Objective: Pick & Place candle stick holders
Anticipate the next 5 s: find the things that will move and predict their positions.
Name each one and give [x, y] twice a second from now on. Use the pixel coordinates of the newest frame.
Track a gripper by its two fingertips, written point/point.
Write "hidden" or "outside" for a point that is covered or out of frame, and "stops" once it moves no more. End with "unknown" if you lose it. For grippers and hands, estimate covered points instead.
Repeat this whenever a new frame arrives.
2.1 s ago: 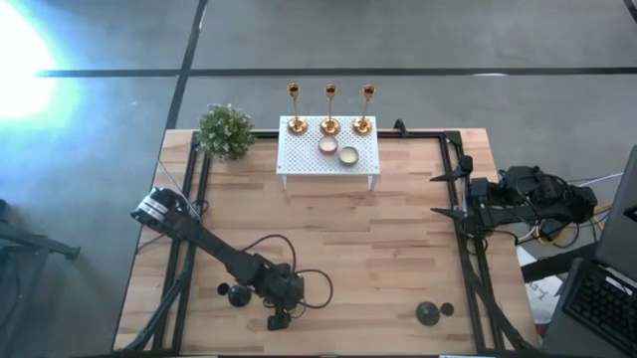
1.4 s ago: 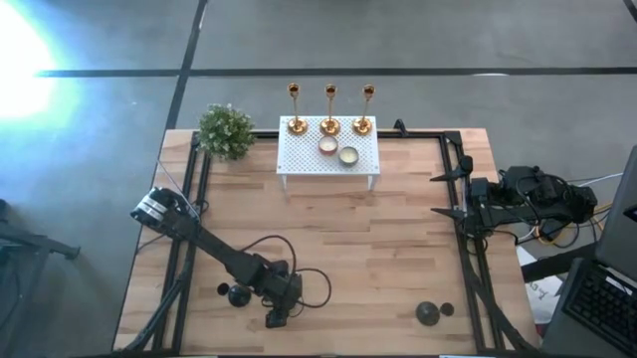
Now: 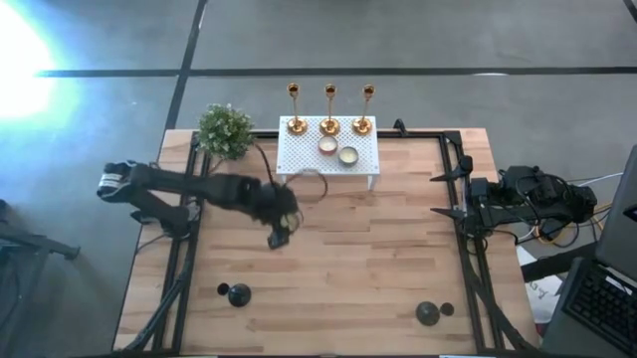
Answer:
yellow candle in dark tin: [289, 222] [301, 190] [313, 158] stops
robot's left gripper: [292, 213]/[295, 230] [300, 164]/[305, 179] [311, 151]/[316, 165] [307, 149]/[313, 162] [306, 150]/[312, 163] [306, 149]/[312, 162] [306, 149]/[312, 163] [307, 148]/[314, 163] [307, 145]/[314, 161] [292, 142]/[299, 159] [278, 142]/[285, 162]

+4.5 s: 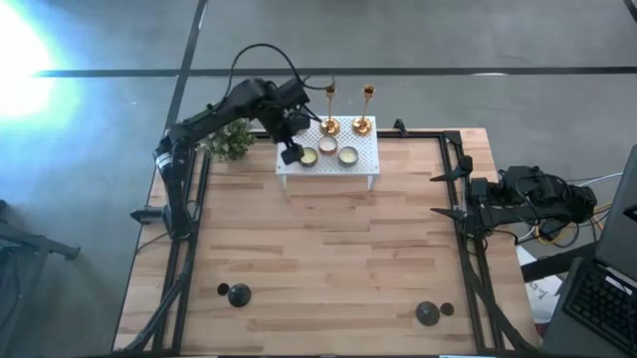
black candlestick holder: [235, 294] [235, 294] [235, 294] [235, 294] [235, 294] [235, 294] [235, 294] [235, 294] [235, 294] [235, 294] [242, 280]
robot's left gripper: [292, 142]/[299, 159] [278, 142]/[285, 162] [256, 158]/[266, 185] [265, 186]/[273, 211] [246, 203]/[250, 228] [223, 244]/[218, 265] [216, 279]/[205, 297] [224, 277]/[216, 293] [228, 273]/[219, 292] [233, 282]/[224, 301] [241, 286]/[234, 305]
robot's right gripper: [430, 209]/[429, 182] [430, 209]/[429, 182] [430, 209]/[429, 182] [434, 202]/[431, 175] [417, 229]/[407, 204] [406, 227]/[399, 202] [411, 225]/[403, 200] [419, 219]/[411, 194] stops

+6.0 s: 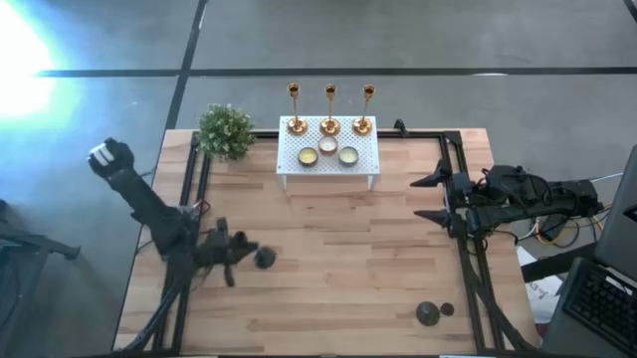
black candlestick holder: [256, 252] [275, 180] [279, 143] [287, 132] [288, 134] [289, 135] stops
robot's left gripper: [258, 248]/[258, 248] [278, 166]/[278, 166] [281, 131]/[281, 131] [290, 119]/[290, 119] [291, 118]/[291, 118] [292, 126]/[292, 126] [292, 127]/[292, 127] [290, 125]/[294, 130] [269, 122]/[279, 133] [249, 157]/[252, 172] [243, 169]/[245, 181]
robot's right gripper: [415, 212]/[410, 187] [412, 201]/[412, 178] [412, 201]/[412, 178] [411, 202]/[411, 179] [411, 203]/[411, 180] [411, 203]/[411, 180] [411, 203]/[411, 180] [411, 203]/[411, 180] [411, 203]/[411, 179] [419, 231]/[410, 207] [406, 247]/[398, 223]

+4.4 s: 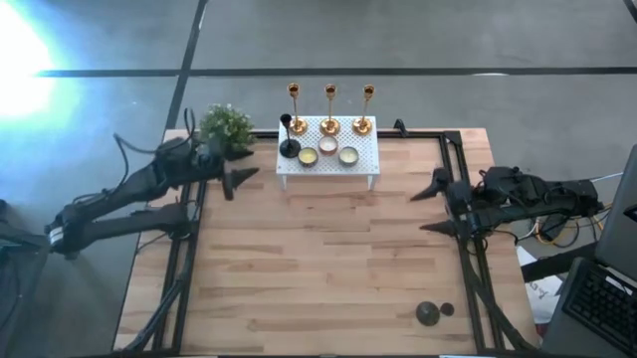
black candlestick holder: [433, 312] [433, 312] [433, 312] [433, 312] [433, 312] [433, 312] [433, 312] [433, 312] [431, 311] [425, 311] [416, 304]
robot's left gripper: [252, 150]/[256, 165] [242, 167]/[245, 180] [252, 184]/[253, 196] stops
robot's right gripper: [419, 225]/[410, 199] [407, 243]/[400, 219] [408, 263]/[402, 239] [424, 271]/[424, 250] [451, 284]/[454, 265] [458, 296]/[462, 275] [453, 327]/[460, 307] [445, 334]/[452, 312] [436, 329]/[442, 311] [426, 321]/[430, 308] [417, 308]/[417, 308]

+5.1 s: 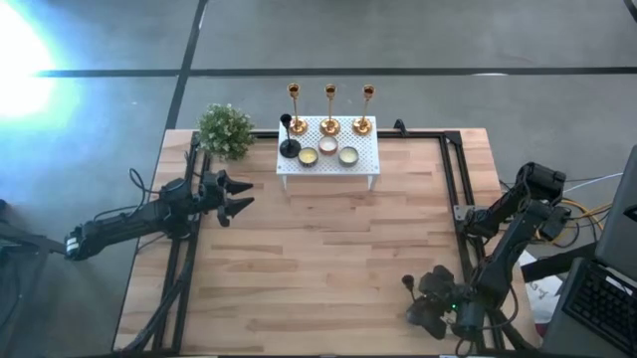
black candlestick holder: [414, 302] [394, 274] [389, 238] [396, 190] [390, 170] [382, 151] [377, 140] [372, 138] [370, 137] stops
robot's right gripper: [415, 307]/[415, 306] [394, 278]/[394, 278] [388, 240]/[388, 240] [396, 191]/[396, 191] [387, 172]/[387, 172] [381, 151]/[381, 151] [375, 139]/[375, 139] [369, 138]/[369, 138] [368, 138]/[368, 138] [367, 136]/[368, 133] [377, 138]/[384, 130]

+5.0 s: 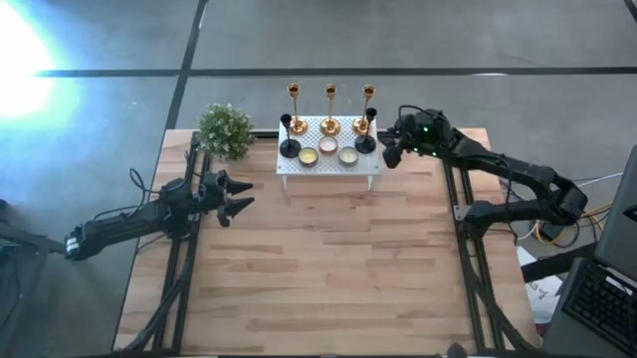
robot's left gripper: [254, 187]/[256, 199] [254, 187]/[256, 199] [254, 187]/[256, 199] [254, 187]/[256, 199] [254, 188]/[256, 200] [252, 189]/[252, 202] [251, 197]/[249, 211] [249, 188]/[250, 204] [249, 188]/[250, 204] [250, 194]/[250, 211] [250, 194]/[250, 211]
robot's right gripper: [377, 138]/[384, 130] [404, 174]/[405, 168] [383, 214]/[383, 214] [392, 230]/[392, 230] [405, 218]/[405, 218] [404, 198]/[404, 198] stops

